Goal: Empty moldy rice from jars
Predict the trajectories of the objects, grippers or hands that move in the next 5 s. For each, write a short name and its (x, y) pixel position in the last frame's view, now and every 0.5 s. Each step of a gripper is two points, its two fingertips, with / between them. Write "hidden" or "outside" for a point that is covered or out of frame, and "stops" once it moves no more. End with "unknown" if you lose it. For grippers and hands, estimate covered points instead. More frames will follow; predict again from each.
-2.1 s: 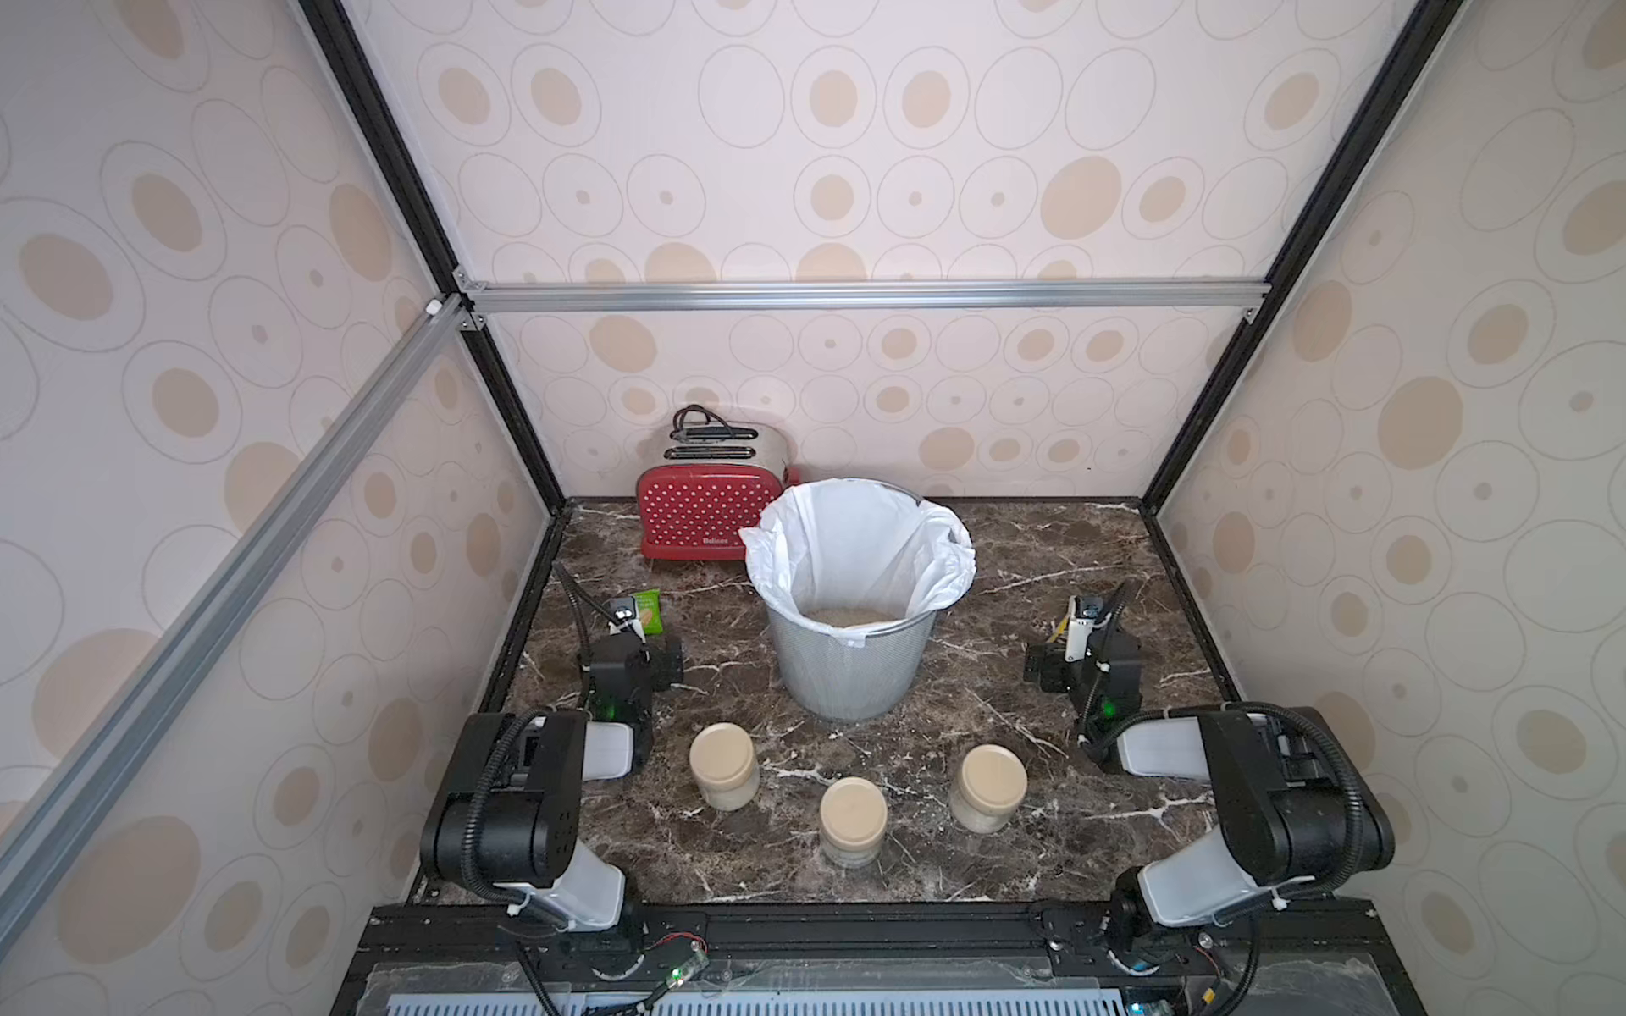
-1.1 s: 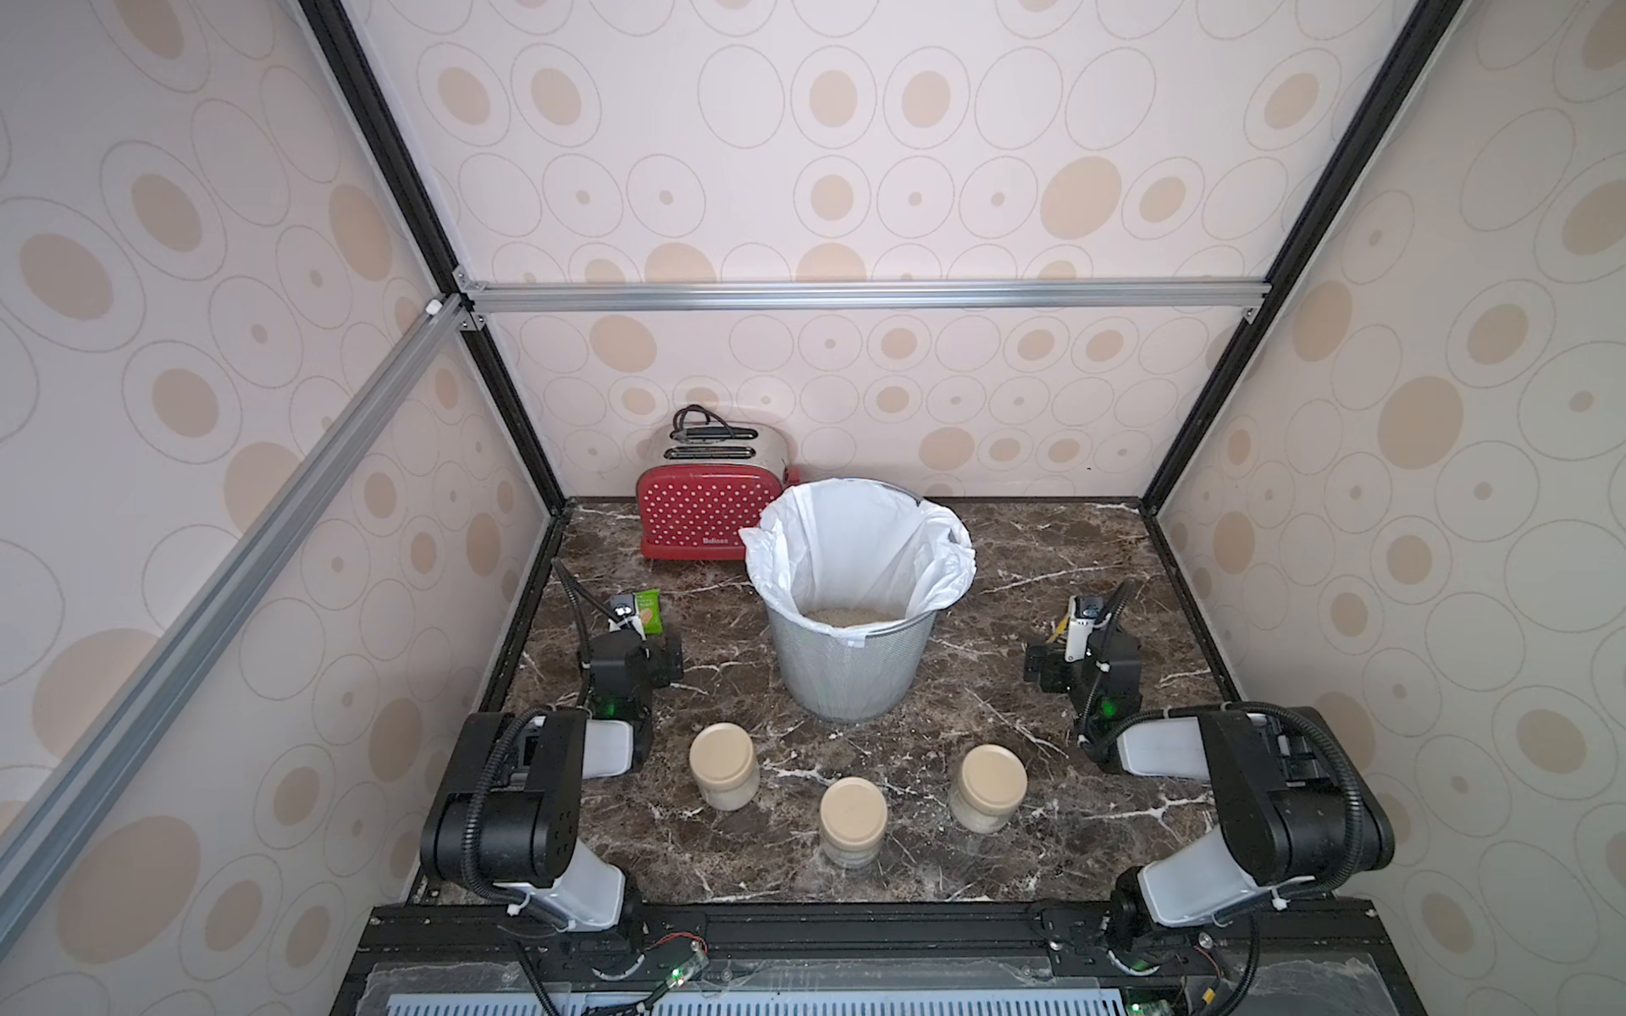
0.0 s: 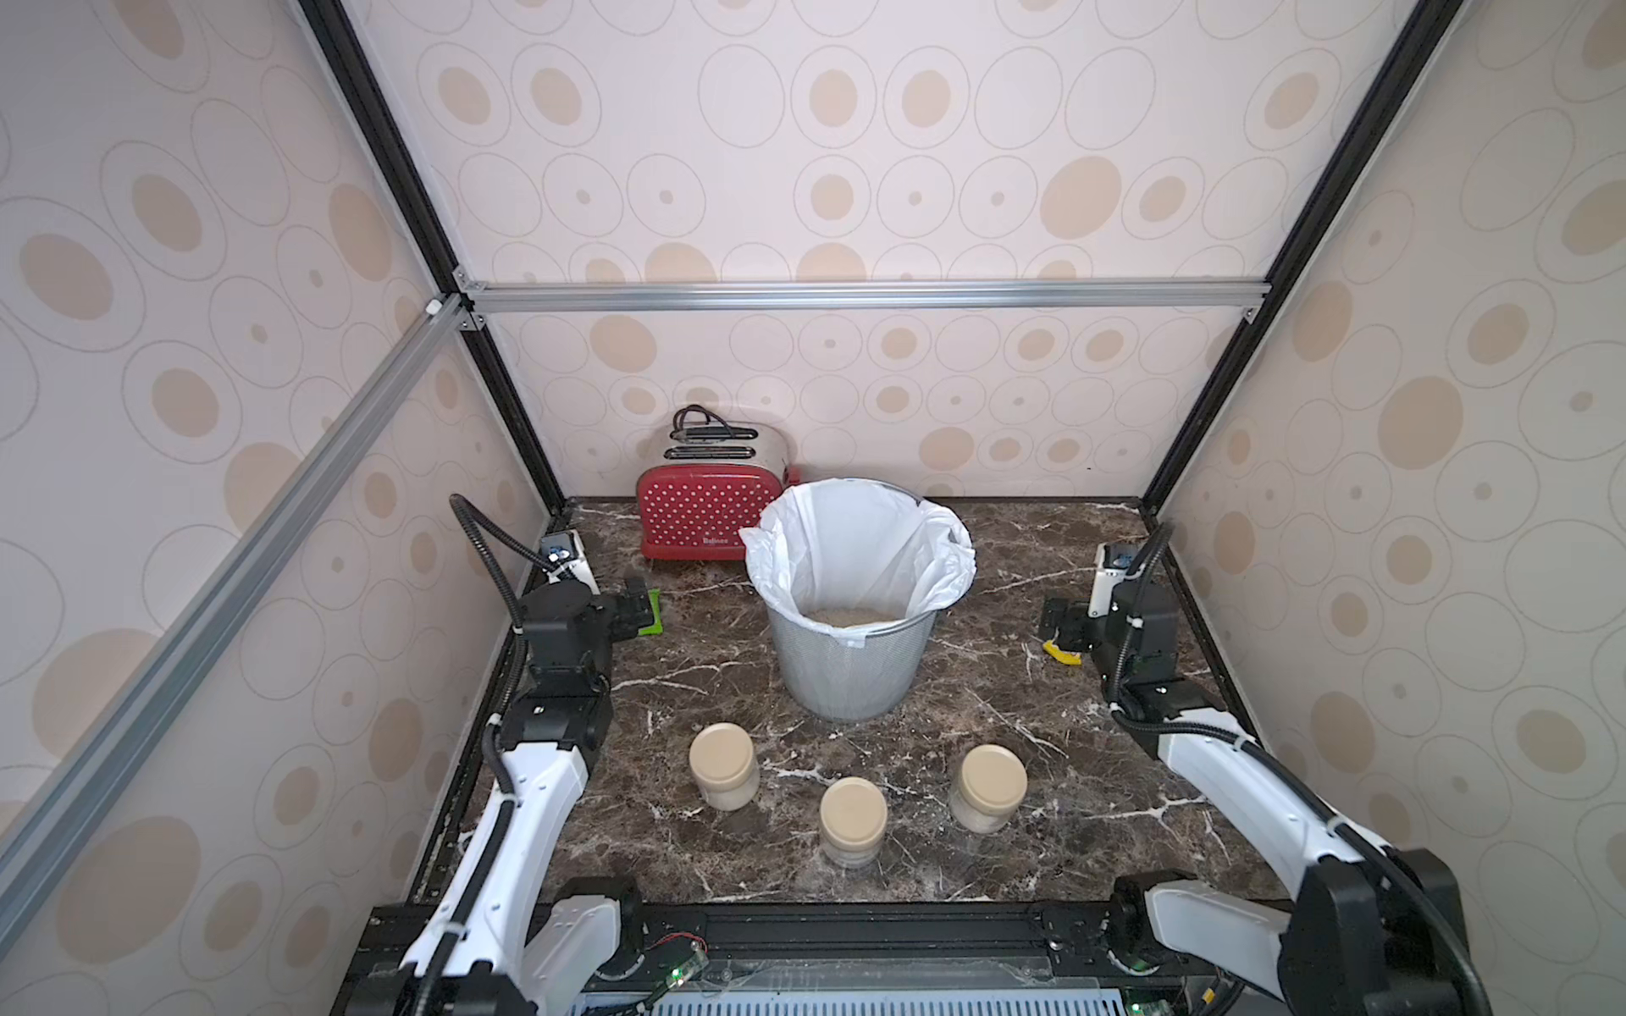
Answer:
clear jar of rice: (986, 792) (986, 792) (986, 792) (986, 792) (986, 792) (986, 792) (986, 792) (986, 792) (984, 787) (974, 760) (949, 734)
beige jar lid: (993, 777) (993, 777) (993, 777) (993, 777) (993, 777) (993, 777) (993, 777) (993, 777) (993, 773) (988, 747) (970, 718)
robot's left gripper: (553, 587)/(629, 570) (601, 634)/(672, 623) (636, 653)/(702, 641) (638, 661)/(703, 647) (648, 670)/(710, 656) (651, 673)/(712, 657) (655, 676)/(714, 659) (658, 677)/(717, 661) (659, 678)/(719, 662) (671, 664)/(733, 662) (751, 674)/(802, 723)
robot's right gripper: (1057, 590)/(1126, 593) (1049, 648)/(1119, 658) (1001, 716)/(1070, 716) (976, 755)/(1047, 748) (960, 773)/(1029, 763) (960, 794)/(1029, 784) (961, 798)/(1023, 790) (962, 797)/(1022, 790) (968, 796)/(1029, 789) (959, 763)/(1020, 758) (938, 731)/(993, 724)

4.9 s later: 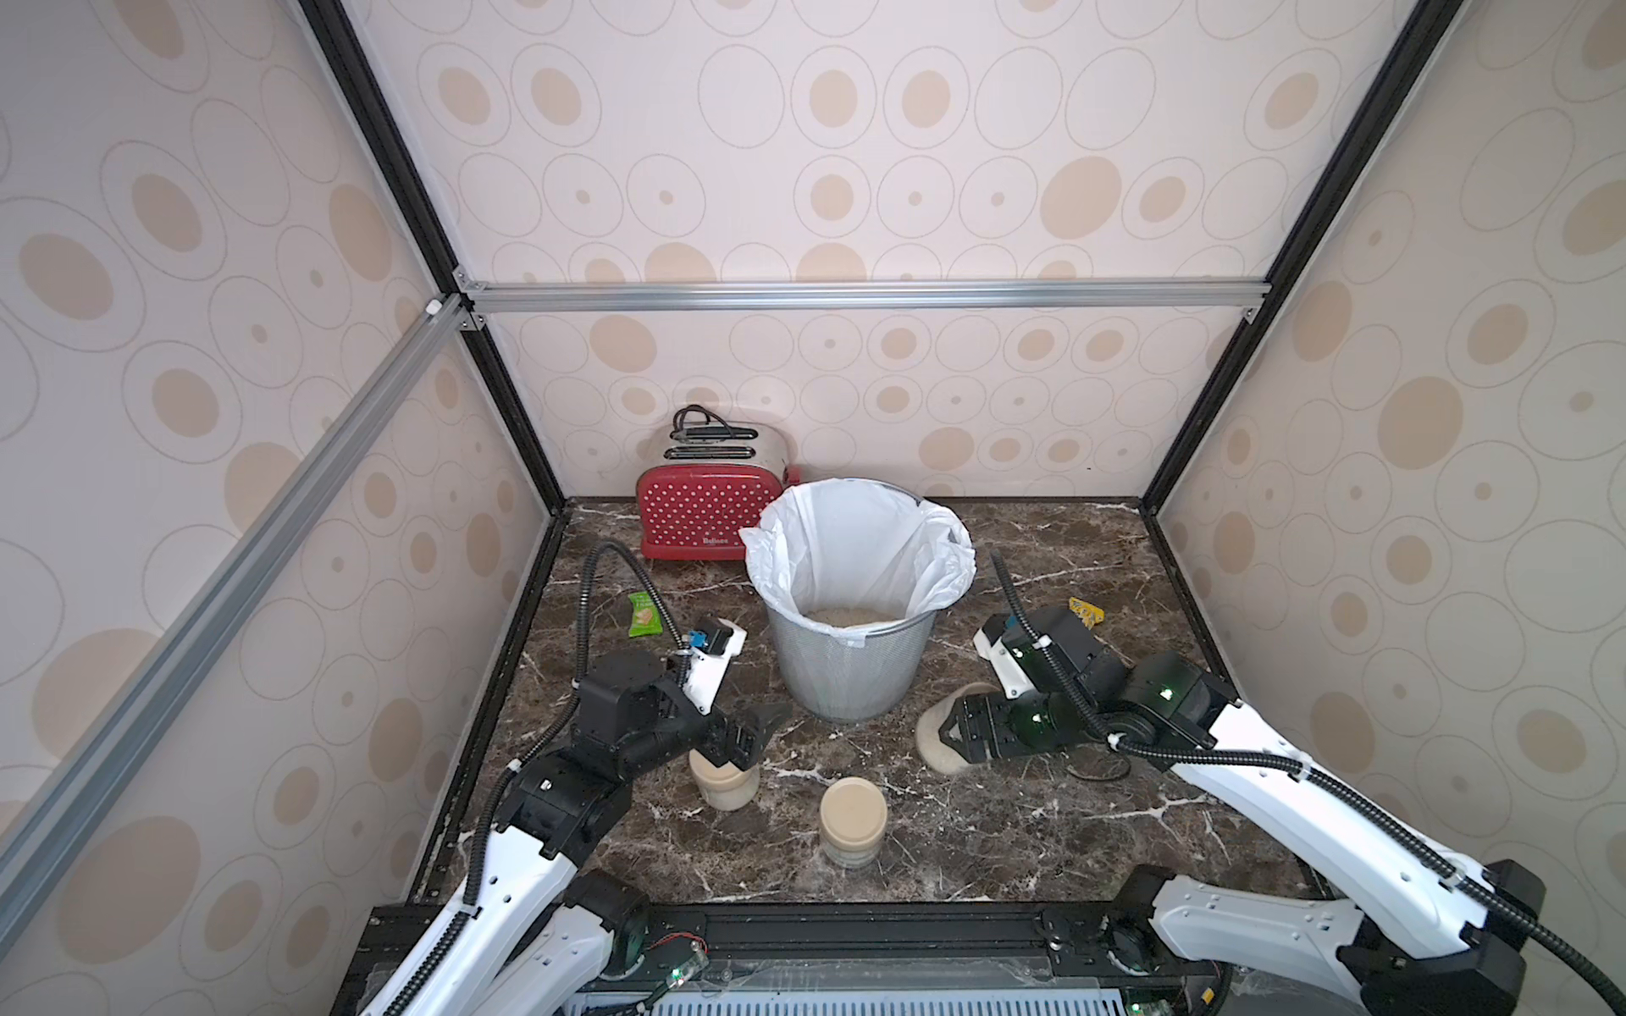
clear jar of rice: (955, 734) (922, 732) (889, 732) (880, 728) (877, 726) (877, 723) (877, 704) (877, 701) (884, 676) (891, 672) (899, 672)
beige jar lid: (976, 719) (948, 714) (915, 711) (906, 708) (902, 706) (901, 702) (894, 681) (894, 678) (907, 655) stops
robot's left gripper: (735, 668)/(789, 708) (790, 682)/(832, 744) (847, 702)/(877, 774) (876, 702)/(899, 775) (888, 706)/(907, 774) (889, 707)/(908, 771) (878, 684)/(908, 745) (875, 685)/(907, 743) (891, 660)/(922, 722) (894, 659)/(926, 721) (919, 657)/(942, 722)
robot's right gripper: (944, 734)/(1000, 728) (916, 735)/(965, 725) (886, 737)/(928, 722) (871, 737)/(904, 718) (872, 736)/(906, 717) (873, 734)/(907, 715) (876, 714)/(915, 689) (888, 695)/(928, 672) (885, 676)/(924, 650) (884, 661)/(920, 638) (893, 665)/(919, 620)

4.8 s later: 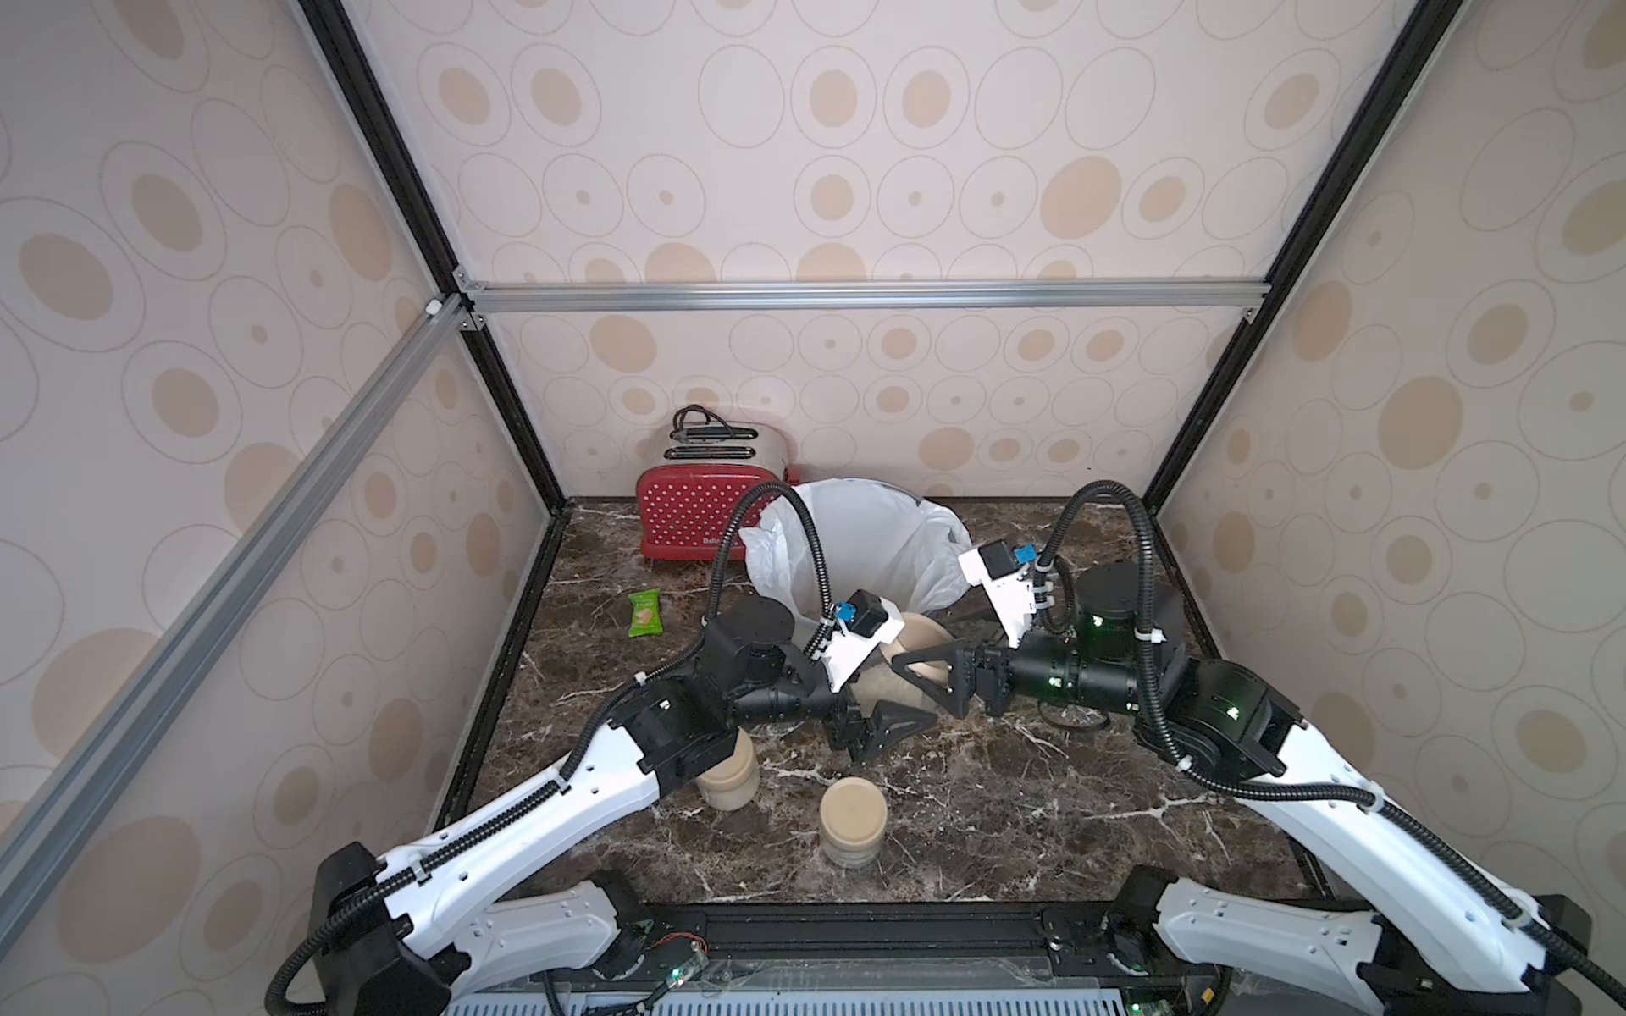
robot's right gripper: (890, 662)/(923, 631) (897, 679)/(906, 618) (901, 681)/(902, 619) (899, 678)/(915, 612) (913, 683)/(935, 619) (930, 679)/(957, 624) (867, 674)/(913, 626) (866, 666)/(917, 621) (862, 676)/(904, 636) (876, 685)/(901, 625) (891, 711)/(892, 628)

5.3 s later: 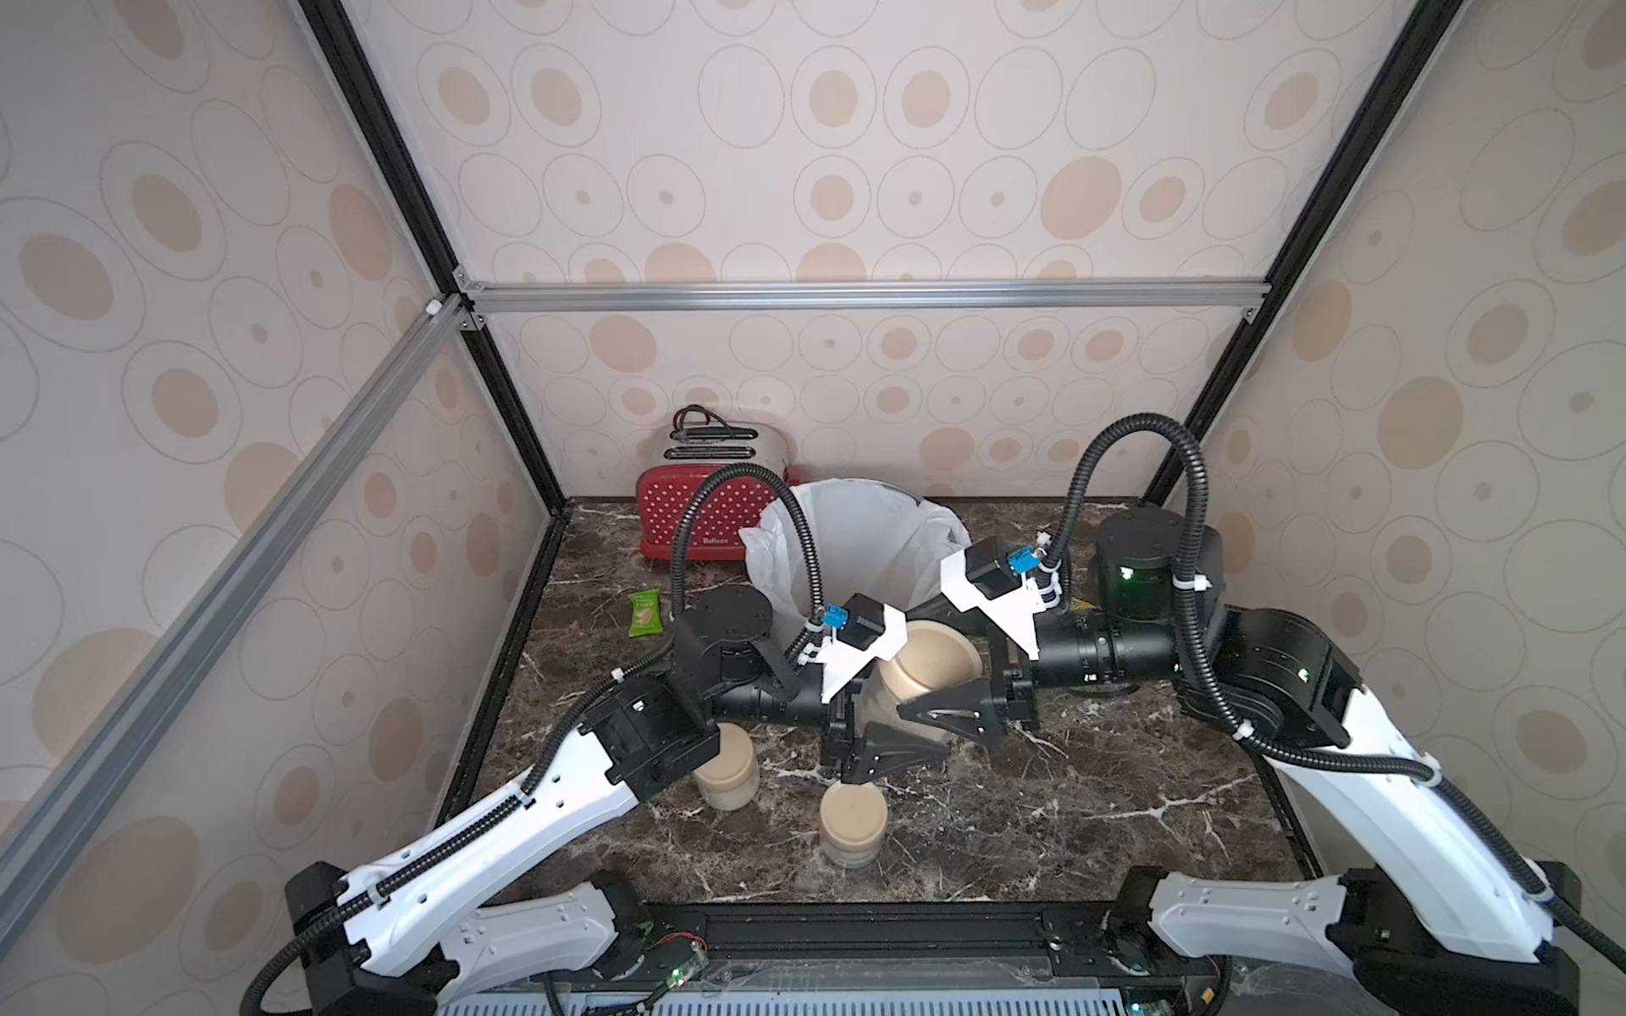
beige jar lid: (930, 663) (926, 654) (922, 650) (919, 648) (917, 650) (917, 651) (917, 656) (927, 663) (932, 655) (935, 642) (958, 625)
robot's right gripper: (891, 708)/(895, 626) (888, 705)/(900, 613) (891, 694)/(909, 604) (920, 690)/(941, 601) (896, 672)/(932, 612) (875, 678)/(911, 621) (879, 679)/(909, 627) (898, 702)/(911, 629) (907, 697)/(910, 617) (906, 687)/(898, 611) (935, 657)/(928, 570)

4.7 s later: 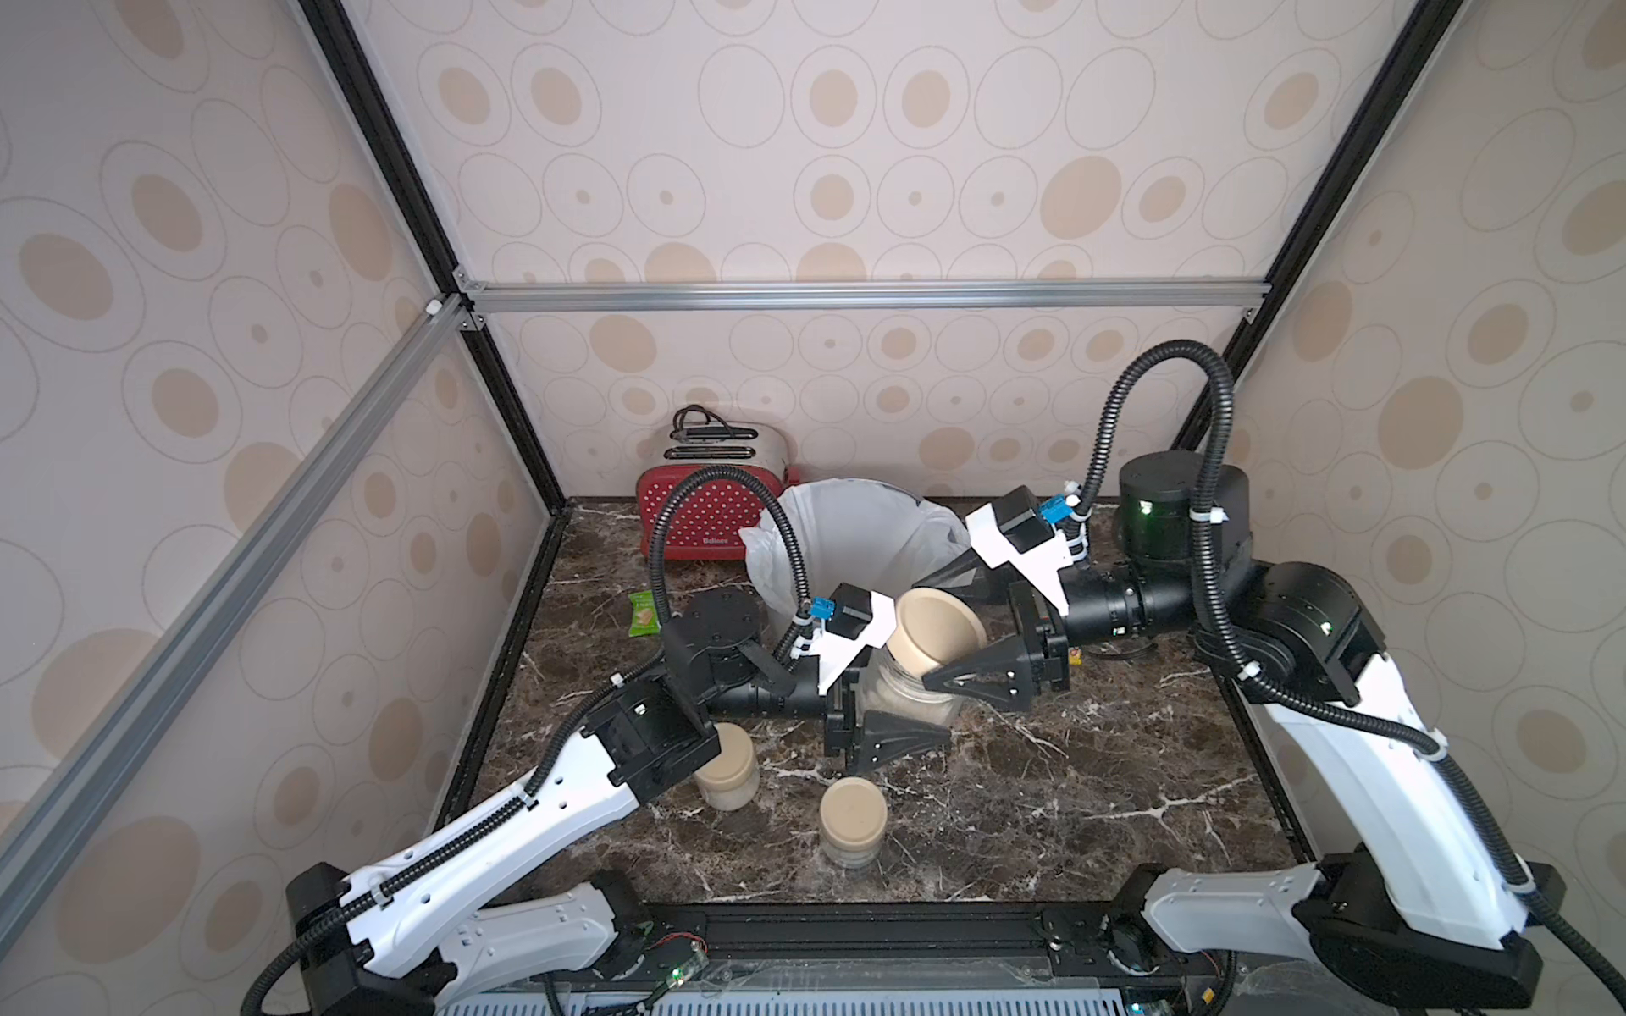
clear jar of rice: (912, 681) (905, 682) (899, 683) (894, 682) (889, 681) (889, 681) (887, 681) (887, 681) (887, 681) (887, 681) (890, 645)
beige jar lid: (938, 632) (976, 619) (1012, 610) (1028, 658) (1044, 706) (1039, 719) stops
robot's left gripper: (935, 651)/(946, 732) (925, 661)/(942, 735) (910, 661)/(930, 736) (907, 660)/(927, 736) (901, 660)/(921, 738) (901, 661)/(921, 738) (899, 663)/(920, 739) (898, 661)/(919, 738) (898, 661)/(919, 737) (897, 660)/(919, 737) (897, 627)/(920, 710)
robot's right gripper: (913, 676)/(905, 598) (937, 647)/(942, 564) (978, 627)/(1020, 583) (1026, 676)/(1083, 670) (1032, 702)/(1087, 714) (1031, 712)/(1084, 729) (1030, 710)/(1082, 731) (1028, 708)/(1079, 728) (1024, 706)/(1078, 726) (1022, 701)/(1084, 723) (1033, 619)/(1098, 627)

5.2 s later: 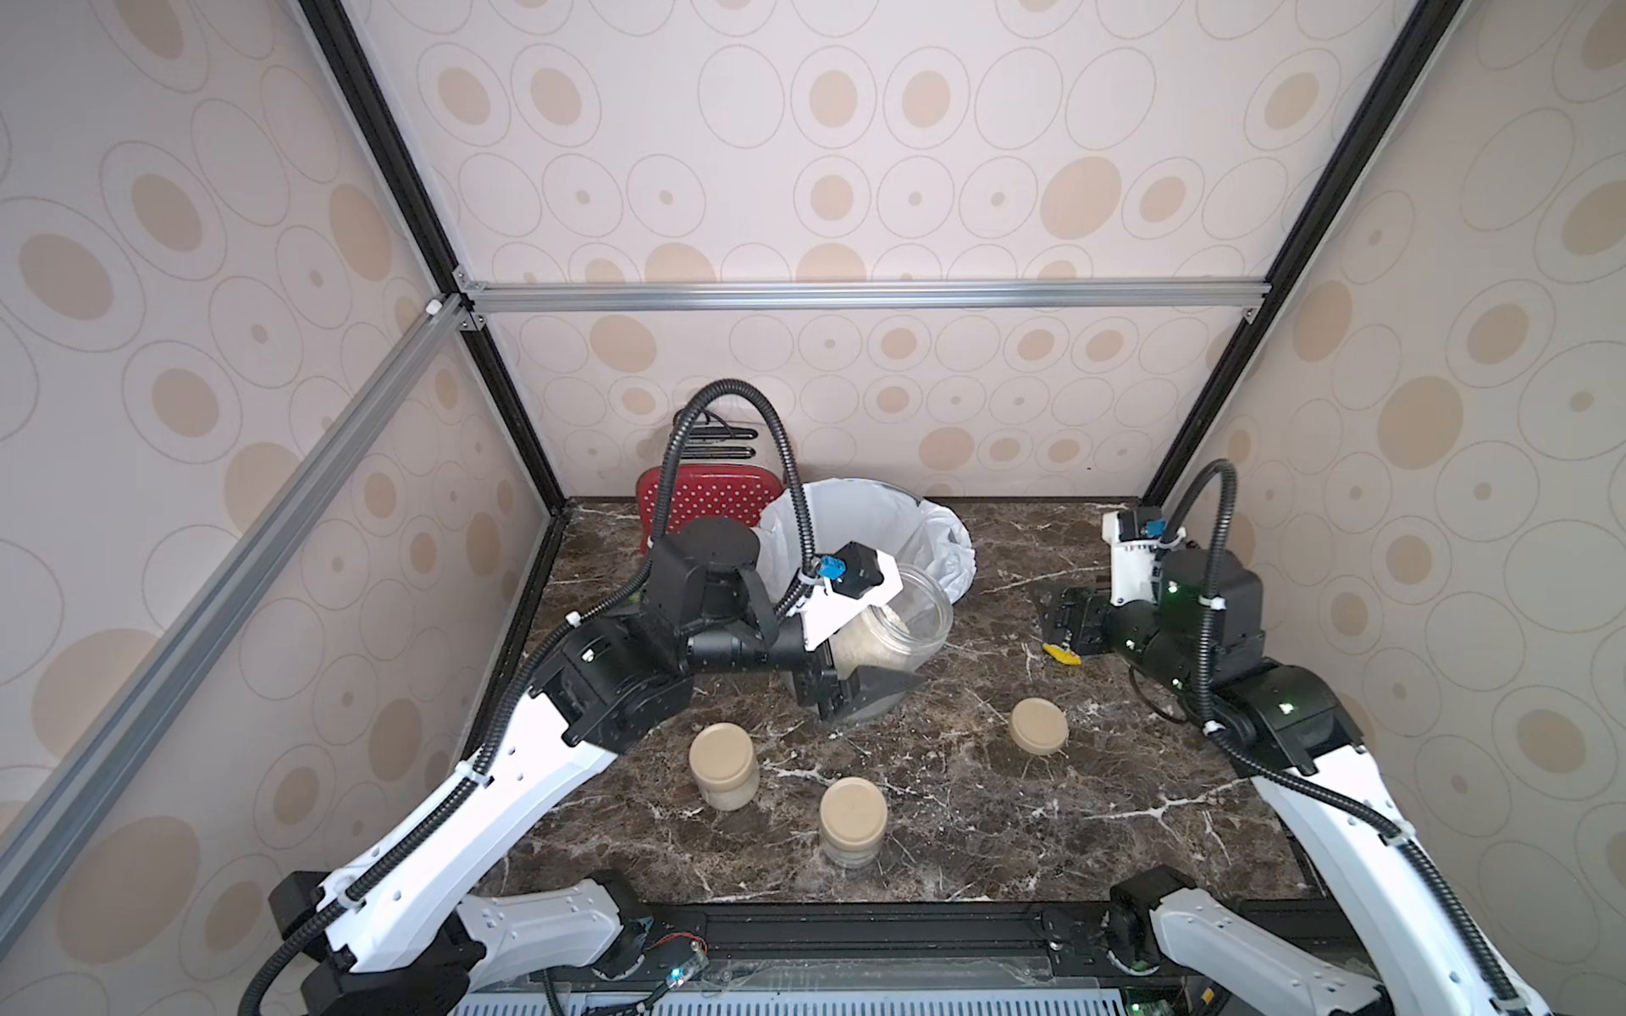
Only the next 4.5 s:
clear jar of rice: (892, 627) (865, 532) (870, 532) (871, 533) (864, 533) (861, 533) (865, 523) (867, 517) (872, 511) (884, 503)
robot's left gripper: (892, 593)/(916, 676) (864, 508)/(888, 574) (867, 520)/(888, 580) (867, 519)/(887, 579) (860, 524)/(880, 583) (853, 526)/(872, 588) (825, 496)/(857, 567) (802, 505)/(842, 577) (741, 467)/(813, 488) (702, 471)/(767, 457)
robot's right gripper: (1035, 584)/(1100, 579) (972, 523)/(1002, 474) (912, 538)/(920, 491) (872, 552)/(876, 519) (853, 554)/(854, 540) (849, 557)/(850, 547) (852, 545)/(854, 540) (858, 535)/(861, 531) (857, 523)/(860, 520) (870, 510)/(873, 507)

